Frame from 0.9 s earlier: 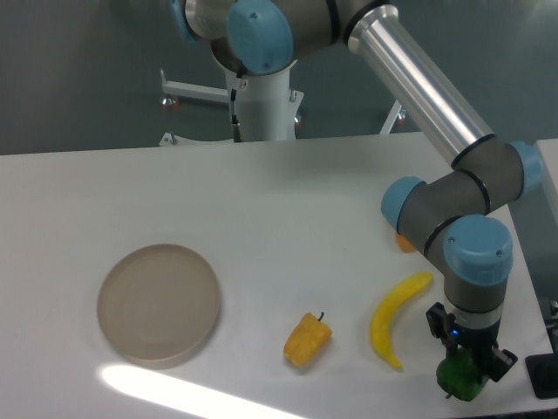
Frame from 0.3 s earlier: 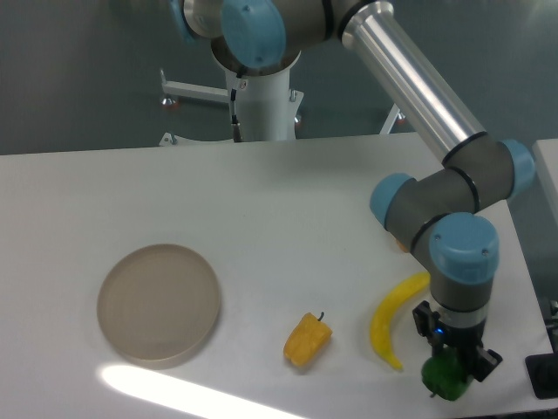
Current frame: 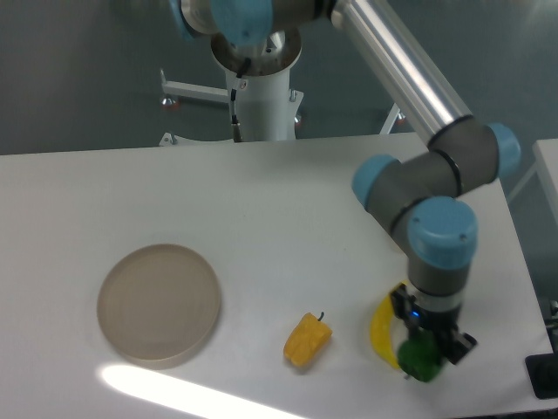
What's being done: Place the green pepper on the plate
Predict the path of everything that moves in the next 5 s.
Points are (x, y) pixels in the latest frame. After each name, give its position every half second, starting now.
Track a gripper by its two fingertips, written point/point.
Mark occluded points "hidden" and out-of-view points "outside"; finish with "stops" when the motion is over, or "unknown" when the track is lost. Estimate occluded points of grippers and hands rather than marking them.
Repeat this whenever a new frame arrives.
green pepper: (421, 355) (314, 328) (210, 304) (162, 296) (146, 296) (143, 298) (142, 298) (142, 297) (144, 296) (148, 294) (149, 294)
gripper: (440, 356)/(426, 345) (338, 306)/(324, 297) (221, 296)/(205, 291) (161, 290)/(148, 283) (159, 291)/(146, 283) (152, 296)/(141, 287) (153, 296)/(141, 287) (154, 296)/(141, 285) (161, 299)/(134, 276) (166, 299)/(131, 271) (227, 299)/(187, 273)

